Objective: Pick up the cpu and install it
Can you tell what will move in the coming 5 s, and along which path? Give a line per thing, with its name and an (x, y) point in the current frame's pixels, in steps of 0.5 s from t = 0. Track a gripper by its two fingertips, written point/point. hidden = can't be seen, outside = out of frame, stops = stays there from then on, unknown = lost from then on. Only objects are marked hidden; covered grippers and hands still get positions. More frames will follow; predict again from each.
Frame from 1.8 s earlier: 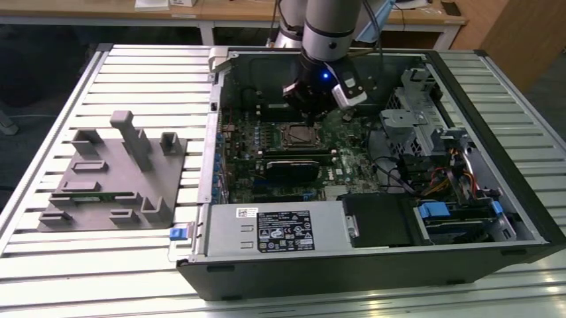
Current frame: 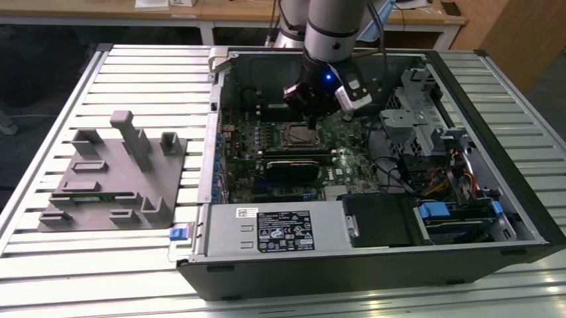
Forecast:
gripper: (311, 131)/(310, 131) (311, 132)/(310, 132) (311, 132)/(310, 132) (312, 136)/(311, 136) (312, 140)/(312, 140) (308, 141)/(307, 141) (302, 142)/(301, 142) (299, 143)/(298, 143) stops

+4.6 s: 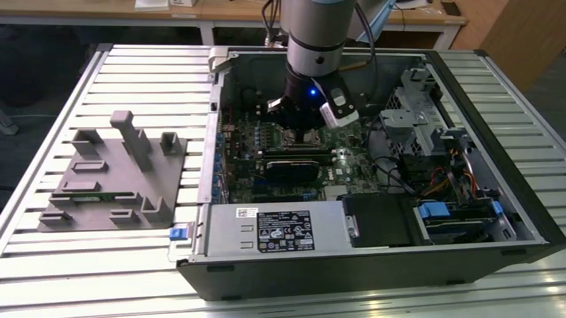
gripper: (299, 145)/(298, 145) (299, 145)/(298, 145) (299, 145)/(298, 145) (293, 146)/(292, 146) (289, 147)/(288, 147) (289, 148)/(288, 148) (287, 148)/(286, 148) (286, 148)/(286, 148) stops

